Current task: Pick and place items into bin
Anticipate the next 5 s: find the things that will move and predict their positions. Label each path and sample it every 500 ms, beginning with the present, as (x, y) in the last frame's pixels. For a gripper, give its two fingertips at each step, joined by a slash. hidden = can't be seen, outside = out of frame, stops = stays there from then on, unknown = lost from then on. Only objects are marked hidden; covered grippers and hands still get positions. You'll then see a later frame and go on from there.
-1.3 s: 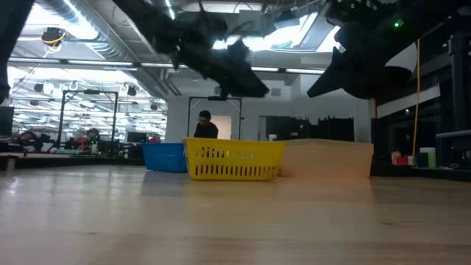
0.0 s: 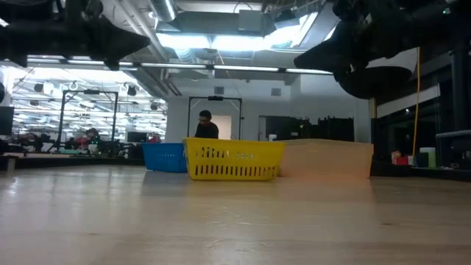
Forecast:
robot's left gripper: (151, 42)/(151, 42) (134, 47)/(134, 47) (131, 51)/(131, 51) (133, 60)/(133, 60) (133, 65)/(133, 65) stops
robot's right gripper: (294, 64)/(294, 64) (293, 54)/(293, 54) (309, 58)/(309, 58) (340, 54)/(340, 54) (357, 61)/(357, 61) (356, 60)/(356, 60) (356, 60)/(356, 60) (364, 67)/(364, 68) (376, 68)/(376, 68) stops

